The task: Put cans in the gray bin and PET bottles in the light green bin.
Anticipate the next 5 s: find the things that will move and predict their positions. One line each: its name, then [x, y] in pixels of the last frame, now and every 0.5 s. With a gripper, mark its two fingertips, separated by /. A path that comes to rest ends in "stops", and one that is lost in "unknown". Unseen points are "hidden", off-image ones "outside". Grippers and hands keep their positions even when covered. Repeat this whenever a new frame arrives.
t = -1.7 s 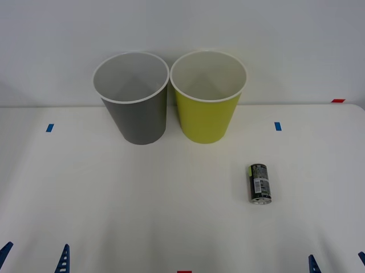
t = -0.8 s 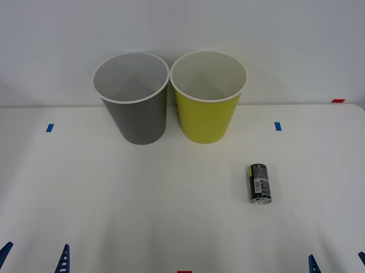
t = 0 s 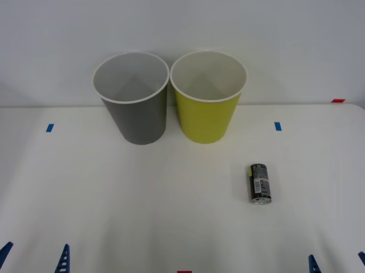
robot's right gripper: [314, 258]/[359, 254] [314, 258]/[359, 254] [314, 258]/[359, 254] [314, 258]/[359, 254] [314, 258]/[359, 254] [306, 252]/[356, 249] [296, 240]/[341, 231] [274, 218]/[312, 206] [257, 190]/[292, 185] [255, 175]/[290, 177] [262, 177]/[302, 182]

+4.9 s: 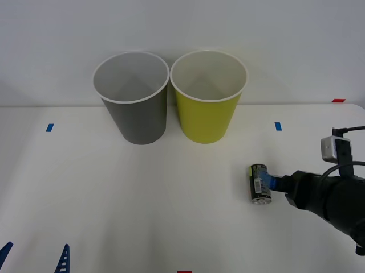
black soda can: [260, 184] [260, 184] [260, 184] [260, 184] [263, 185] [264, 185] [265, 185] [265, 185] [264, 185] [261, 184] [255, 173]
robot's right gripper: [263, 174]/[301, 180] [253, 173]/[290, 178] [256, 172]/[294, 178] [257, 165]/[292, 173] [248, 174]/[283, 179] [239, 174]/[273, 179] [242, 176]/[276, 180] [242, 177]/[276, 182] [253, 178]/[262, 179] [254, 177]/[260, 178] [247, 162]/[252, 162]

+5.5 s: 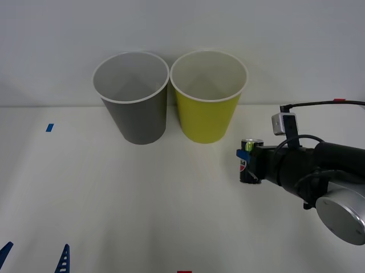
black soda can: [252, 161] [237, 143] [217, 118] [203, 84] [179, 46] [163, 38] [147, 30] [136, 28] [132, 41] [128, 53] hidden
robot's right gripper: [242, 149]/[247, 149] [227, 129]/[232, 128] [207, 103]/[212, 102] [192, 68]/[197, 68] [167, 27]/[172, 27] outside outside [119, 11]/[122, 10] [107, 10]/[110, 9] [93, 10]/[119, 5] [79, 6]/outside

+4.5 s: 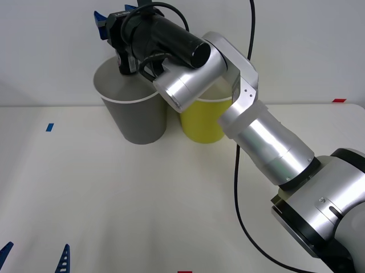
robot's right gripper: [92, 10]/[120, 5] [79, 6]/outside [81, 17]/[126, 9] [101, 18]/[154, 10] [207, 25]/[258, 22] [281, 43]/[333, 44] [309, 90]/[359, 92] [302, 112]/[348, 119] [296, 139]/[340, 139] [300, 176]/[343, 175] [303, 212]/[346, 207]

